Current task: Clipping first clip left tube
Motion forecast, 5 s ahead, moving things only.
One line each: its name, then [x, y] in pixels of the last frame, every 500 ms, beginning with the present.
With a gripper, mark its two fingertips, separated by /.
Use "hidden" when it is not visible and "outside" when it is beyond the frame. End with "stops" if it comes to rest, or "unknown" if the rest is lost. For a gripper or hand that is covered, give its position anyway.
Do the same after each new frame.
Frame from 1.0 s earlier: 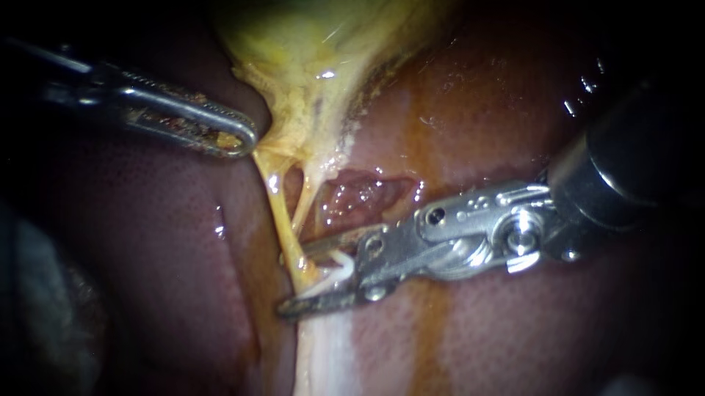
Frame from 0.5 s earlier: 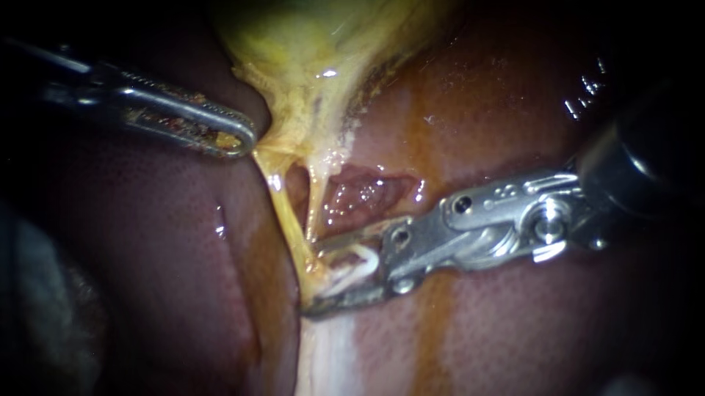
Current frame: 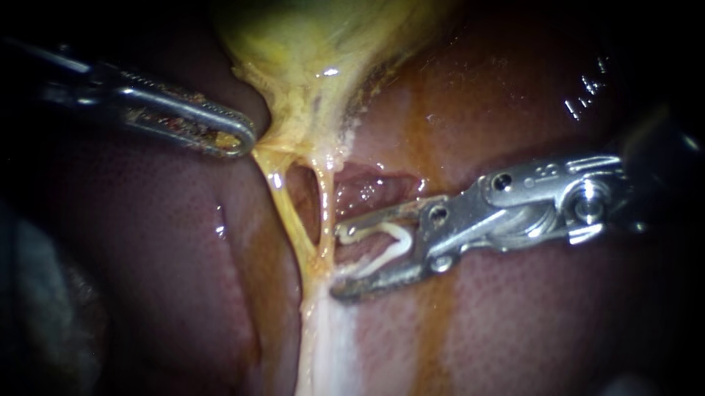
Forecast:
white surgical clip: [378, 249] [361, 245] [345, 250] [336, 251] [331, 251] [327, 250] [314, 265] [299, 283] [286, 301] [279, 302] [275, 297]
yellow tissue tube: [292, 223] [291, 223] [289, 223] [289, 221] [289, 220] [289, 218] [285, 222] [281, 227] [275, 235] stops
right gripper: [337, 232]/[333, 293] [316, 227]/[310, 291] [300, 233]/[293, 294] [294, 235]/[285, 293] [293, 234]/[282, 291] [293, 232]/[279, 289] [277, 246]/[265, 305] [257, 264]/[248, 327] [239, 283]/[233, 348] [232, 293]/[229, 337] [230, 296]/[228, 314]

